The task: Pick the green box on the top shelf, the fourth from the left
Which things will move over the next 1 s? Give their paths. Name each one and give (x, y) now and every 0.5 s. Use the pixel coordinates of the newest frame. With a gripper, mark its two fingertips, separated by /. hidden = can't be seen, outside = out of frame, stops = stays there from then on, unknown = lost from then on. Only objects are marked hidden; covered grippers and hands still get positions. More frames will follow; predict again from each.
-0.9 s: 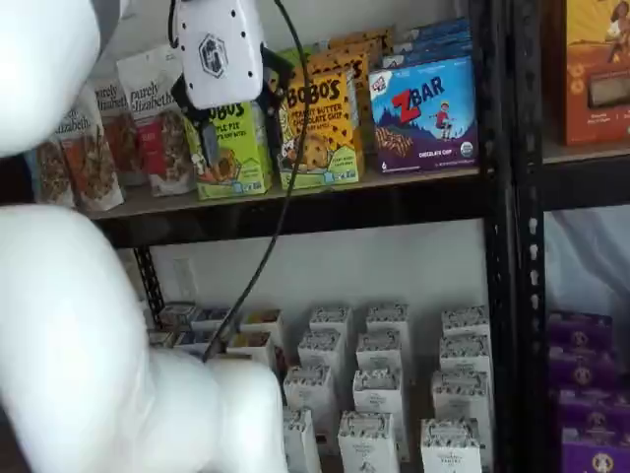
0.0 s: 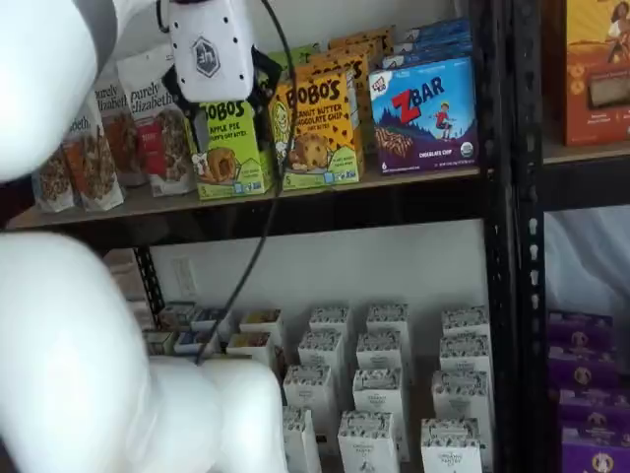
white robot gripper with black fingers: (202, 152)/(264, 149) (193, 135)/(248, 131) (181, 121)/(232, 116)

